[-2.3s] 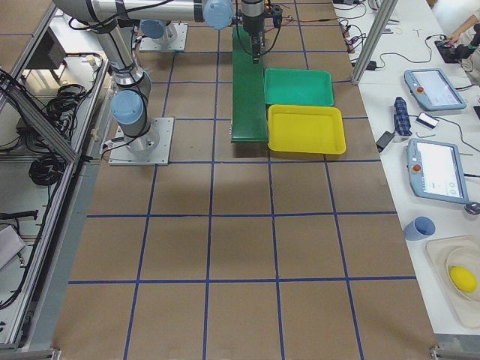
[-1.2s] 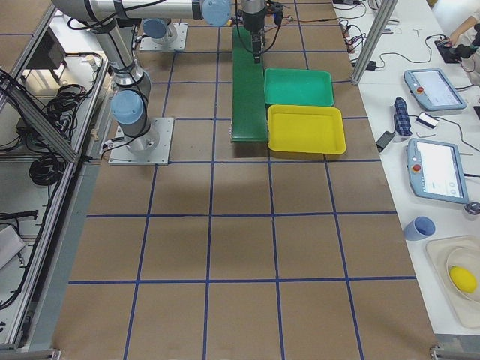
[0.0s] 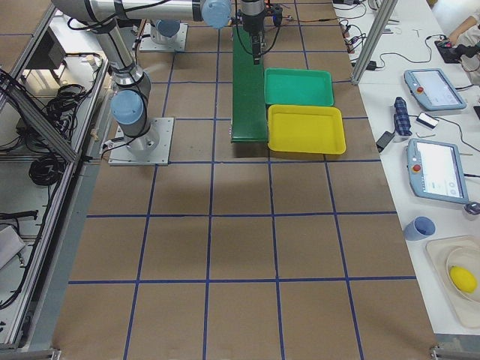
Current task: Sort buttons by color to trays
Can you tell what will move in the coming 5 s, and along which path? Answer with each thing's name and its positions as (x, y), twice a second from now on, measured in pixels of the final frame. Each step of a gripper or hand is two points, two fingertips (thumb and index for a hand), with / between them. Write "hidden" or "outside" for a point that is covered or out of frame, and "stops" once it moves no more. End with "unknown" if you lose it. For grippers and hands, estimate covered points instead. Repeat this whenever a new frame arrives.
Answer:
robot's left gripper: outside outside outside/(271, 3) (268, 0)/(271, 8) (267, 3)/(271, 11) (266, 5)/(270, 13) (265, 3)/(269, 11) outside/(270, 6) (261, 14)/(260, 21) (251, 25)/(250, 32) (250, 22)/(250, 30)

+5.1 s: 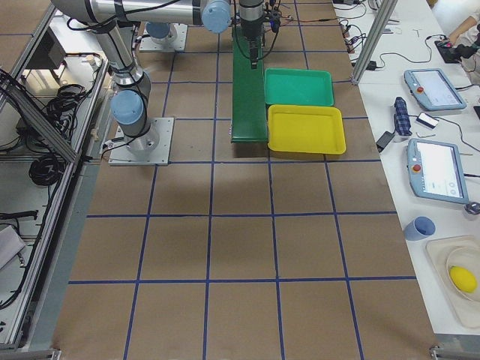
robot's left gripper: (251, 20)/(251, 28) outside/(255, 6) outside outside/(248, 2) outside/(246, 6) (247, 1)/(245, 8) (248, 3)/(246, 10) (248, 3)/(246, 10) outside/(248, 5) outside (258, 4)/(259, 11)

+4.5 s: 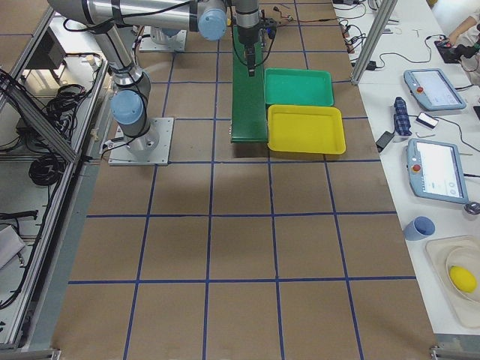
orange cylinder with white print: (249, 53) (249, 56) (249, 58) (249, 60) (249, 62) (249, 64) (249, 66) (249, 68) (249, 71) (249, 73) (250, 75)
human hand: (452, 41)/(447, 41) (452, 41)/(447, 41) (452, 41)/(447, 41) outside outside outside outside outside (471, 42)/(466, 44) (461, 42)/(456, 43) (452, 42)/(447, 43)
robot's left gripper: outside (258, 5)/(259, 12) (253, 17)/(255, 23) (248, 22)/(250, 28) (251, 11)/(254, 19) (248, 7)/(251, 14) (247, 6)/(249, 14) (243, 6)/(246, 14) outside/(246, 4) outside outside

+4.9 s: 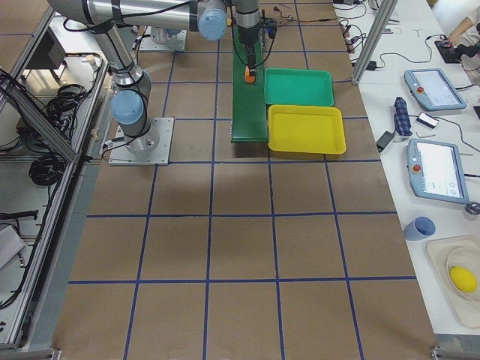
orange cylinder with white print: (250, 75) (250, 77) (250, 79) (250, 82) (250, 84) (250, 87) (251, 89) (251, 91) (251, 94) (251, 97) (251, 99)
plain orange cylinder: hidden (247, 48) (247, 50) (247, 52) (247, 54) (247, 56) (248, 59) (248, 61) (248, 63) (248, 65) (248, 68)
robot's left gripper: outside outside/(245, 6) (244, 5)/(245, 13) (242, 8)/(243, 16) (241, 11)/(242, 14) outside outside/(256, 2) (254, 18)/(255, 21) (252, 24)/(252, 27) (250, 22)/(251, 29) (259, 1)/(261, 8)

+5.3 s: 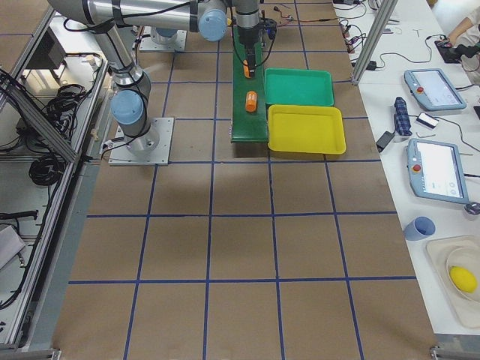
orange cylinder with white print: (251, 101) (251, 105) (251, 108) (251, 111) (251, 115) (252, 118) (252, 121) (252, 123) (252, 126) (252, 129) (252, 133)
plain orange cylinder: (248, 69) (248, 72) (248, 74) (249, 77) (249, 80) (249, 82) (249, 85) (249, 87) (249, 90) (249, 92) (249, 95)
robot's left gripper: outside/(261, 5) (257, 9)/(262, 16) (256, 17)/(262, 23) (254, 24)/(260, 29) (253, 28)/(258, 32) (255, 24)/(258, 27) (258, 10)/(259, 13) (257, 17)/(256, 20) (249, 26)/(249, 29) (251, 28)/(250, 31) (256, 14)/(255, 22)

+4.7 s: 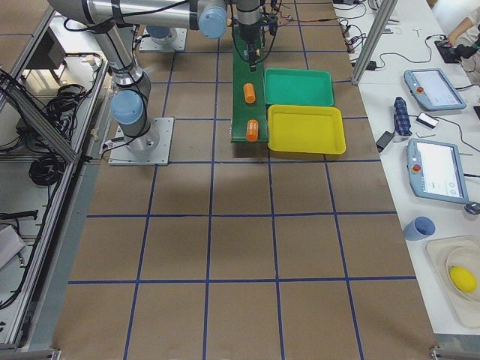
orange cylinder with white print: (252, 130) (252, 134) (245, 158) (245, 169) stops
plain orange cylinder: (249, 93) (249, 96) (250, 98) (250, 101) (250, 104) (250, 107) (250, 109) (250, 112) (250, 115) (250, 119) (250, 122)
yellow push button: (251, 54) (252, 56) (252, 59) (252, 61) (252, 64) (252, 66) (252, 68) (252, 70) (253, 73) (256, 75) (261, 75)
robot's left gripper: (252, 24)/(251, 30) (257, 8)/(257, 16) (255, 1)/(254, 10) (251, 11)/(248, 19) (249, 17)/(247, 24) (248, 17)/(247, 20) (255, 4)/(254, 7) (256, 14)/(256, 17) (251, 23)/(251, 26) (251, 25)/(250, 28) (252, 18)/(252, 25)
robot's right gripper: (252, 56)/(254, 71) (251, 58)/(253, 72) (254, 61)/(255, 75) (259, 59)/(260, 73) (258, 54)/(259, 68) (257, 51)/(257, 64) (258, 57)/(259, 67) (255, 61)/(257, 71) (251, 69)/(253, 77) (251, 73)/(252, 77) (256, 74)/(258, 79)

